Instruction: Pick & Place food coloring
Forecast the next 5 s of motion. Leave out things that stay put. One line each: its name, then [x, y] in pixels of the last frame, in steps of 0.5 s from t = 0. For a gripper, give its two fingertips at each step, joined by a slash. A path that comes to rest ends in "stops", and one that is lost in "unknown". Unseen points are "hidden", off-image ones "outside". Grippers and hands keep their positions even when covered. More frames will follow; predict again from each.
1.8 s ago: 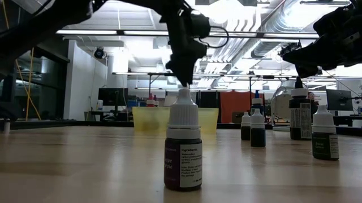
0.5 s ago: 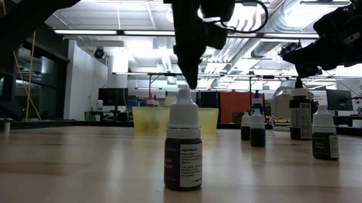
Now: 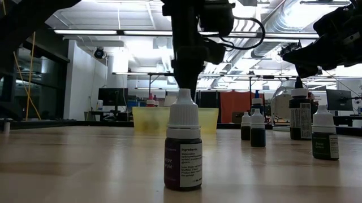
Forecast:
small white-capped food coloring bottle: hidden hidden hidden hidden hidden hidden [192, 100] [186, 90] [181, 100] hidden hidden
robot's left gripper: [189, 103]/[191, 103] [189, 116]/[191, 118] [192, 121]/[195, 122] [192, 128]/[193, 130] [193, 127]/[194, 127] [193, 103]/[194, 103] [191, 92]/[193, 92] [186, 87]/[189, 86] [177, 94]/[180, 94] [178, 105]/[181, 105] [179, 114]/[182, 114]

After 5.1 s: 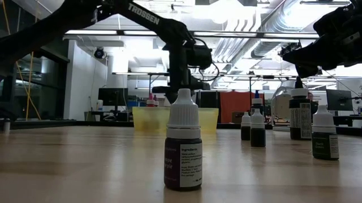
robot's left gripper: [179, 116]/[182, 116] [183, 120]/[186, 120] [178, 123]/[181, 124] [179, 124]/[182, 124] [176, 123]/[185, 124] [188, 107]/[197, 107] [200, 85]/[207, 82] [200, 74]/[206, 70] [212, 74]/[215, 69] [223, 98]/[225, 96] [244, 108]/[238, 109]

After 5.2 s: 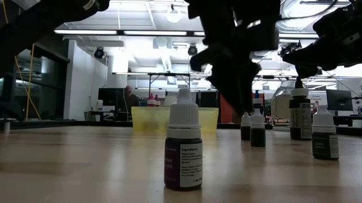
small dark food coloring bottle: [246, 126] [244, 126] [244, 126] [240, 126] [237, 126] [232, 119] [218, 88] [204, 81] [190, 79] [178, 81] [173, 95]
robot's left gripper: [249, 113]/[241, 114] [254, 114]/[245, 118] [253, 123]/[244, 127] [248, 124]/[243, 126] [248, 124]/[246, 125] [225, 122]/[225, 123] [215, 87]/[215, 86] [202, 60]/[203, 59] [189, 66]/[190, 65] [175, 83]/[177, 83] [166, 106]/[168, 106]

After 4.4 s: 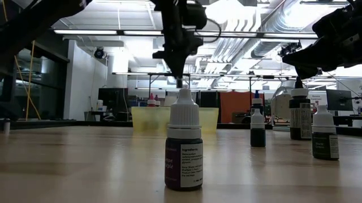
small dark food coloring bottle: [179, 78] [174, 92] [169, 105] [165, 117] stops
robot's left gripper: [178, 79]/[179, 79] [166, 103]/[168, 103] [165, 115]/[167, 115] [163, 117]/[166, 117] [162, 119]/[166, 119] [162, 118]/[166, 119] [167, 116]/[171, 117] [171, 103]/[180, 104] [178, 70]/[188, 67] [195, 35]/[201, 25] outside

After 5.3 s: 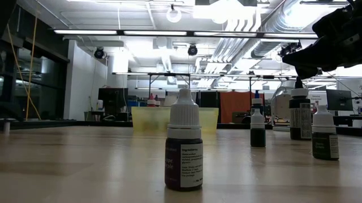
robot's left gripper: outside [246, 12]/outside [253, 55]/[245, 50] [268, 87]/[253, 88] [267, 104]/[250, 106] [267, 109]/[255, 111] [260, 111]/[249, 112] [270, 114]/[260, 114] [268, 121]/[260, 123] [267, 121]/[260, 122] [267, 126]/[263, 126]

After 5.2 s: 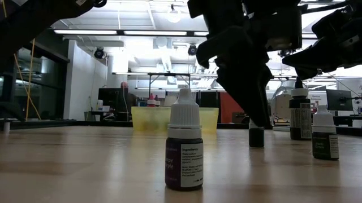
small dark teal food coloring bottle: [256, 129] [256, 128] [250, 118] [235, 92] [216, 70] [194, 68] hidden hidden hidden hidden hidden
robot's left gripper: [265, 126]/[262, 127] [264, 126]/[263, 126] [256, 125]/[255, 125] [241, 91]/[241, 91] [217, 63]/[218, 63] [194, 67]/[195, 67] [192, 90]/[194, 89] [183, 109]/[185, 109] [180, 118]/[181, 118] [179, 120]/[182, 121] [178, 119]/[184, 120]

